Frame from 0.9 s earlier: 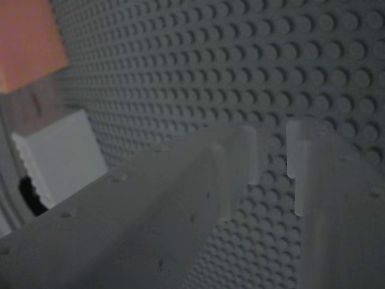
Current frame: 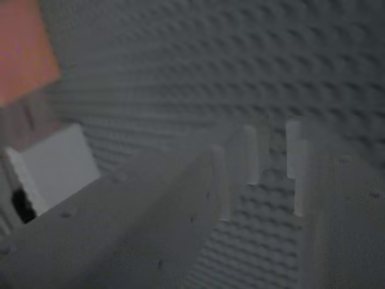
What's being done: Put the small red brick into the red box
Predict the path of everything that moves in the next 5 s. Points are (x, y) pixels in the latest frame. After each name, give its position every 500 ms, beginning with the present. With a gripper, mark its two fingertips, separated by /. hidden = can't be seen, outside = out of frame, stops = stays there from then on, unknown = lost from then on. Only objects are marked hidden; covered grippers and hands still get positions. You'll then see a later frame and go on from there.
small red brick: hidden (291, 1) (266, 89) (253, 138) (256, 129) (258, 123) (255, 127) (255, 127) hidden hidden hidden
robot gripper: (263, 143)/(292, 143) (253, 142)/(292, 143) (209, 140)/(292, 143) (186, 139)/(292, 143) (194, 139)/(292, 143) (206, 140)/(292, 143) (225, 142)/(292, 143) (225, 142)/(292, 143) (204, 141)/(292, 143) (182, 139)/(292, 143) (209, 141)/(292, 143)

